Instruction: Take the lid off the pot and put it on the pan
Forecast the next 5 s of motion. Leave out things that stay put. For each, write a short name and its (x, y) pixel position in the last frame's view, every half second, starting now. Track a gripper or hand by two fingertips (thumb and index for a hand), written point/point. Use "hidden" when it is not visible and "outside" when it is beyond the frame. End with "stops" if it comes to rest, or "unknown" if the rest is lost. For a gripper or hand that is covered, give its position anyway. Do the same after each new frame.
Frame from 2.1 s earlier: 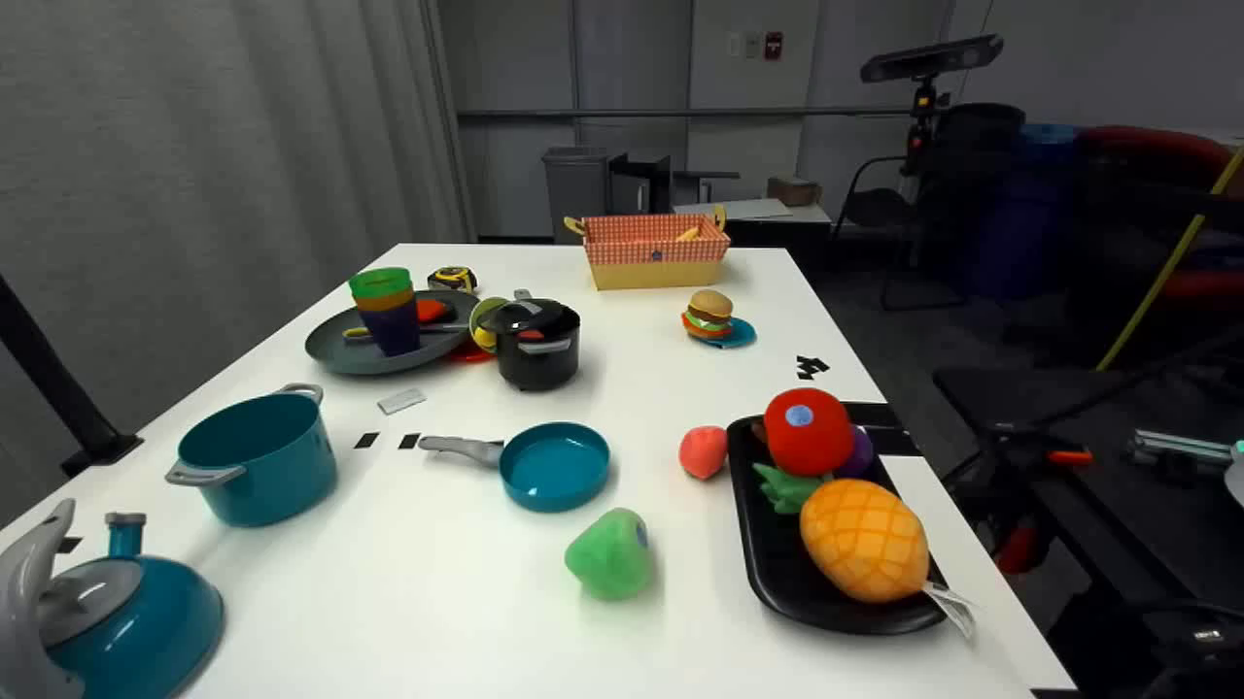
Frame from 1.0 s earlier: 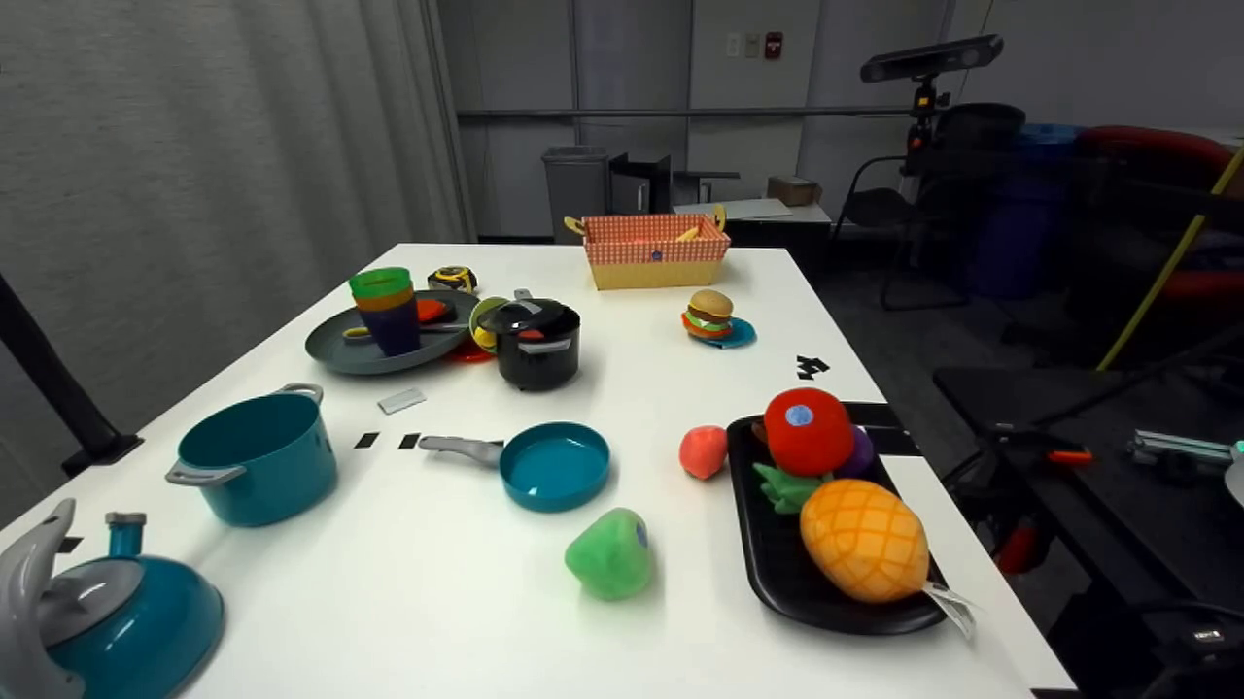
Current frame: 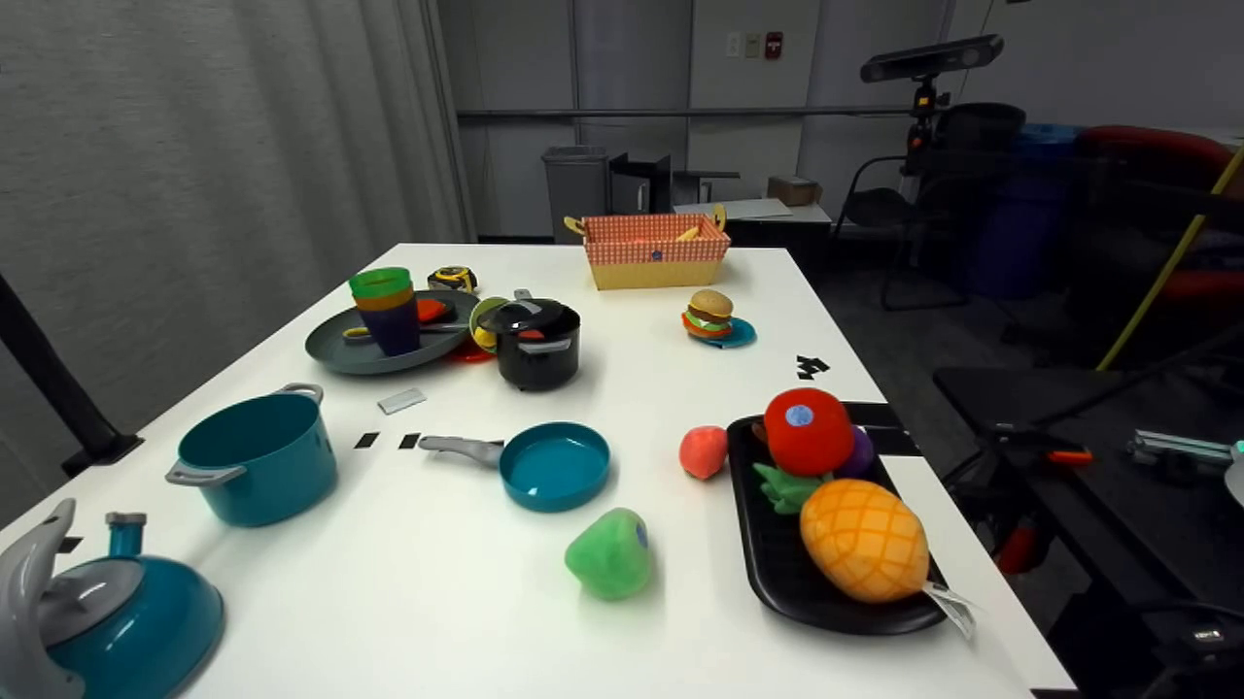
gripper: outside (938, 54)/(1006, 24) (839, 95)/(877, 90) (819, 111)/(852, 113) (819, 112)/(852, 114) (812, 111)/(845, 114) (779, 104)/(803, 111) (756, 114)/(775, 122) (756, 114)/(776, 123) (732, 172)/(744, 189) (671, 214)/(662, 239)

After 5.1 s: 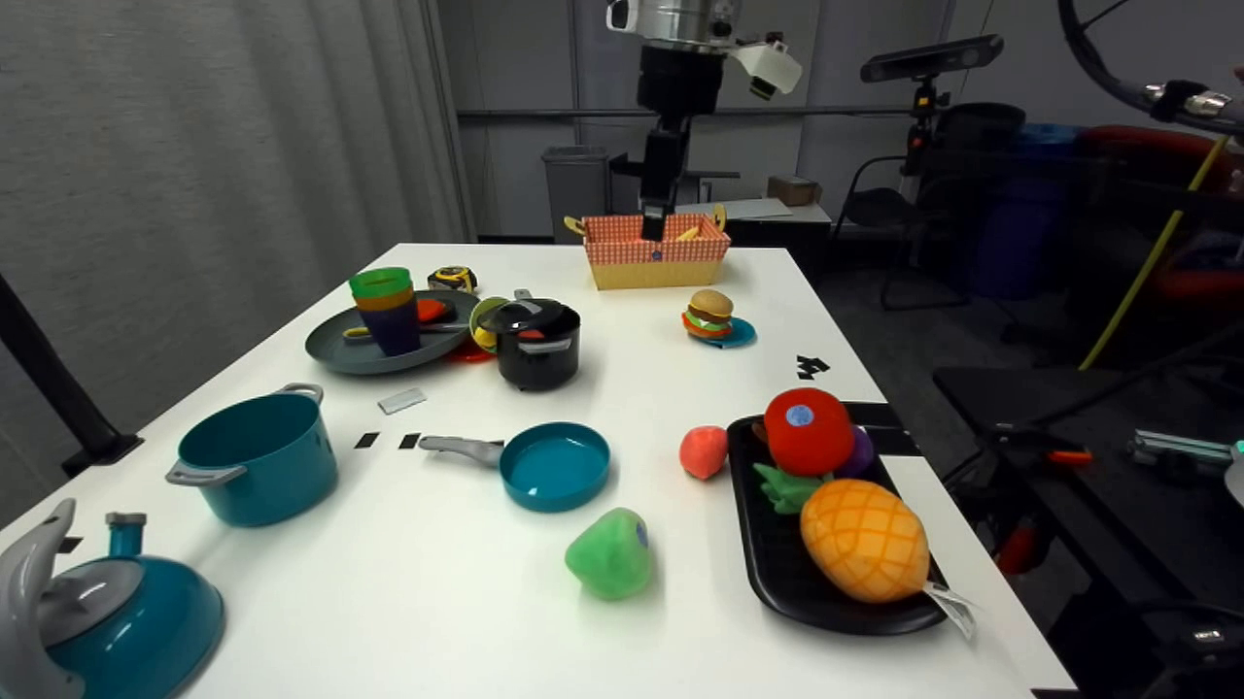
human hand: outside (1228, 74)/(1193, 83) outside (1227, 65)/(1192, 77) (1178, 83)/(1137, 95) (1144, 97)/(1104, 107) (1123, 104)/(1085, 115) (1113, 114)/(1076, 126) (1105, 126)/(1072, 140) (1107, 127)/(1073, 140) (1130, 106)/(1095, 119)
gripper: (664, 213)/(652, 238) (628, 200)/(602, 223) (620, 201)/(592, 224) (620, 205)/(593, 229) (602, 236)/(574, 263) (577, 255)/(541, 283) (558, 259)/(517, 285) (549, 266)/(506, 291) (547, 274)/(502, 298) (540, 293)/(500, 317) (517, 301)/(502, 310)

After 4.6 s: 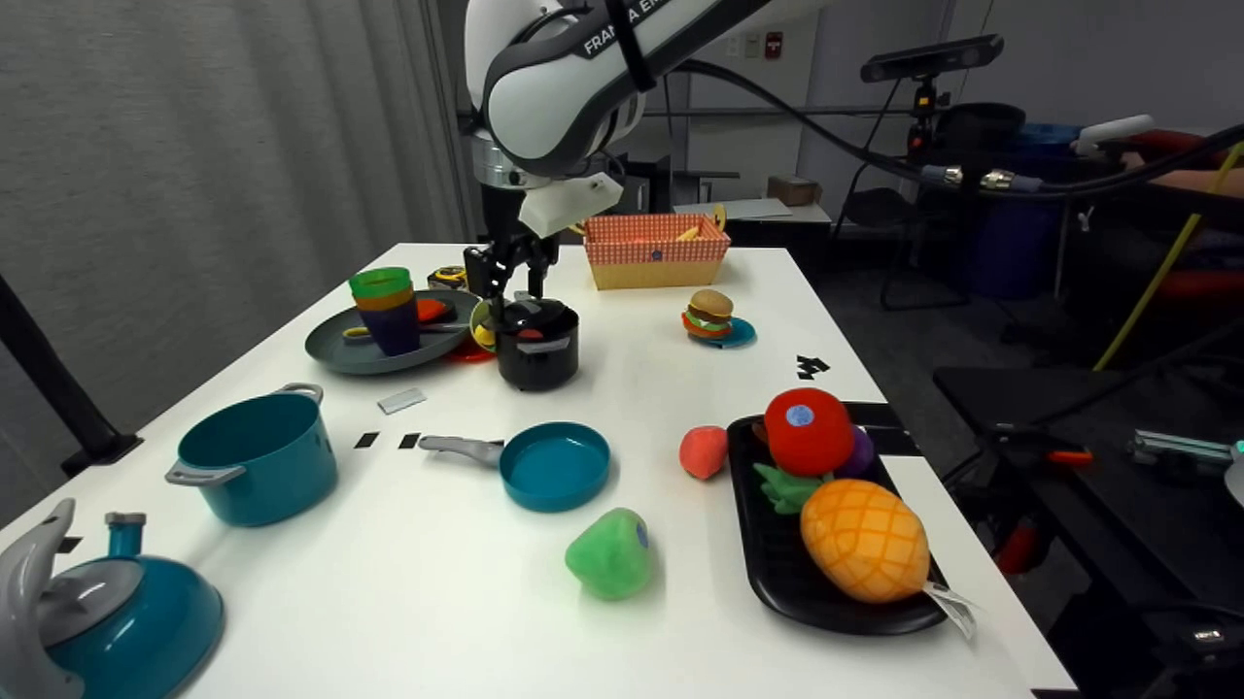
dark glass lid with gray knob: (523, 317) (516, 313) (508, 309) (475, 305) (477, 349) (501, 373) (528, 394) (554, 418) (562, 425) (569, 432) (565, 440)
human hand: (1108, 126)/(1073, 140) (1135, 101)/(1100, 114) (1163, 75)/(1128, 89) (1190, 75)/(1153, 89) (1234, 93)/(1209, 103) outside outside outside outside outside outside
gripper: (535, 295)/(498, 316) (515, 302)/(504, 308) (507, 297)/(499, 301) (467, 288)/(459, 292) (464, 335)/(459, 341) (491, 371)/(489, 379) (511, 380)/(510, 388) (538, 408)/(539, 418) (546, 411)/(547, 421) (553, 417)/(554, 427) (546, 425)/(546, 435)

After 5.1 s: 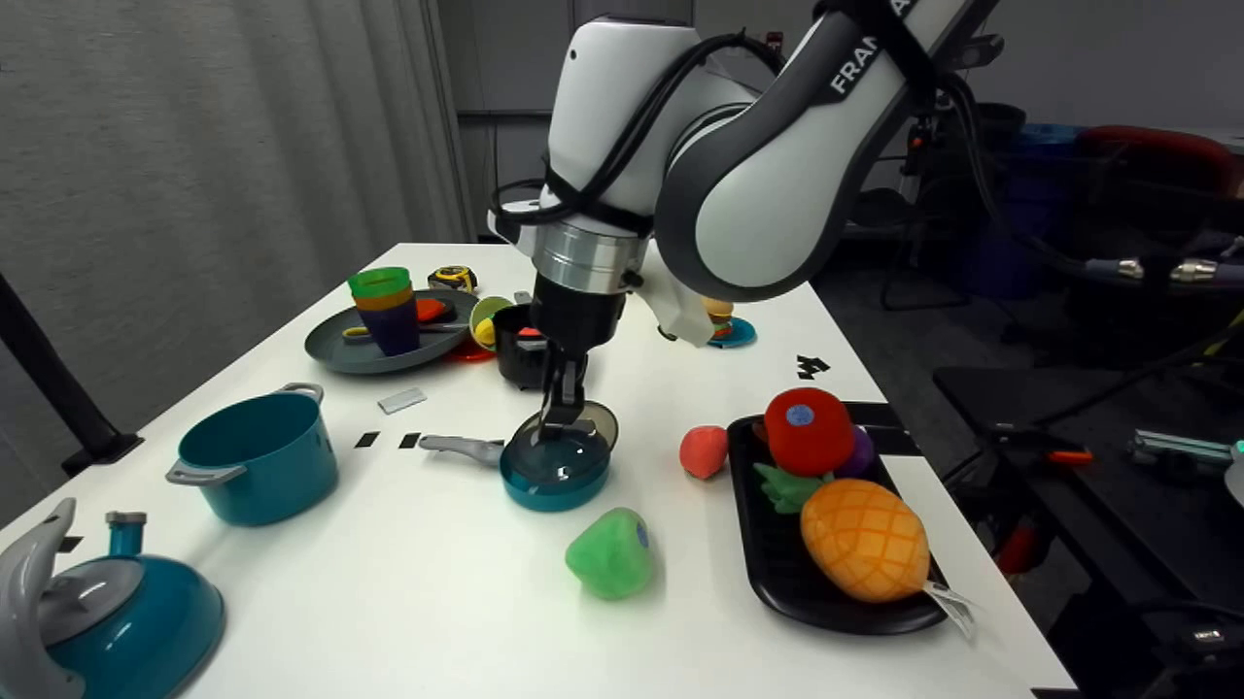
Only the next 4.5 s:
gripper: (547, 426)/(547, 436) (548, 431)/(547, 440) (542, 438)/(542, 447) (542, 423)/(539, 458) (541, 402)/(536, 462) (528, 389)/(521, 448) (510, 367)/(500, 426) (487, 328)/(473, 386) (479, 299)/(464, 355) (481, 300)/(467, 357)

